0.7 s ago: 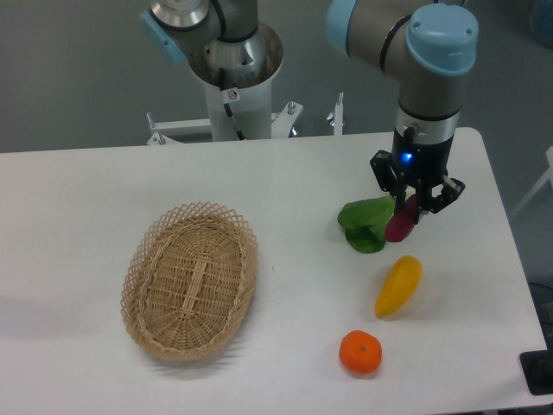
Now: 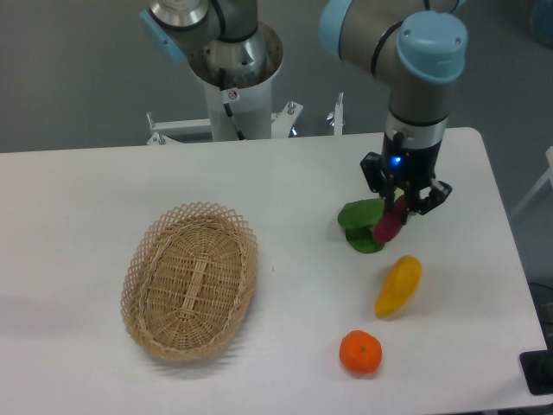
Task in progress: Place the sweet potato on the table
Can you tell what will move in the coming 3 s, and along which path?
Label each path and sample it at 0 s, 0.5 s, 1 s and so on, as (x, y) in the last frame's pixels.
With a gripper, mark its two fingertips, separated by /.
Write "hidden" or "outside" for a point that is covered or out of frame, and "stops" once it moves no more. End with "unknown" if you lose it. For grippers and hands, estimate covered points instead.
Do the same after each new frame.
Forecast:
purple sweet potato: (393, 217) (358, 246) (324, 274) (310, 283) (305, 285) (298, 284) (294, 282)
gripper: (404, 218)/(391, 212) (366, 236)/(353, 230) (329, 278)/(316, 275) (315, 288)/(302, 284) (315, 288)/(301, 282) (346, 288)/(300, 274) (431, 276)/(374, 265)

